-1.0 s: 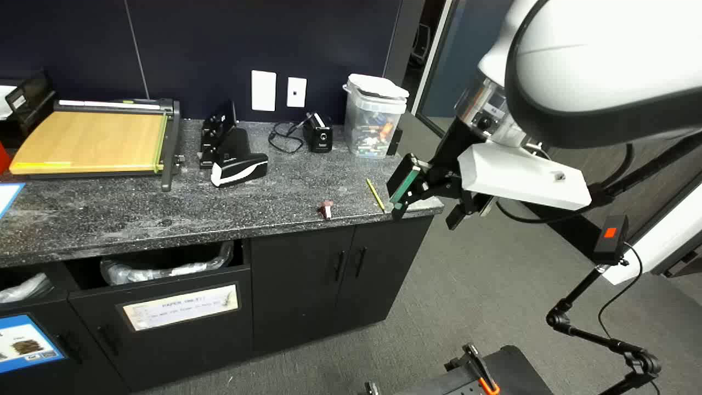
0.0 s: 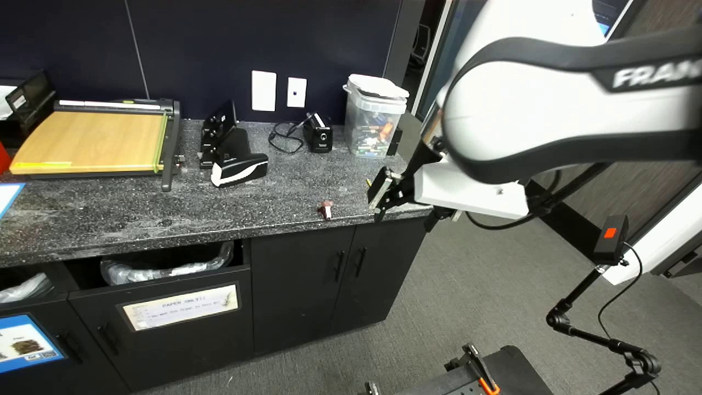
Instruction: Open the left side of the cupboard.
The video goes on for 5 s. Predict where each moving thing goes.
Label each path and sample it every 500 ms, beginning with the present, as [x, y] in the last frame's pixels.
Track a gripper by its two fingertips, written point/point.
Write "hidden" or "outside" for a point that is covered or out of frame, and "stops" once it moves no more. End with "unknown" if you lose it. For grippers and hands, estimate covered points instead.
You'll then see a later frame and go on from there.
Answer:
black cupboard door: [298, 289] [298, 289] [298, 289] [298, 289] [298, 289] [298, 289] [298, 290] [297, 295] [293, 305] [287, 316] [282, 321]
gripper: [425, 225]/[379, 218] [397, 244]/[360, 241] [372, 259]/[341, 257] [356, 270]/[329, 267] [350, 265]/[325, 261] [341, 264]/[330, 262] [340, 265]/[335, 264] [341, 271]/[336, 270] [340, 292]/[335, 290] [328, 318]/[323, 316] [314, 342]/[301, 340]

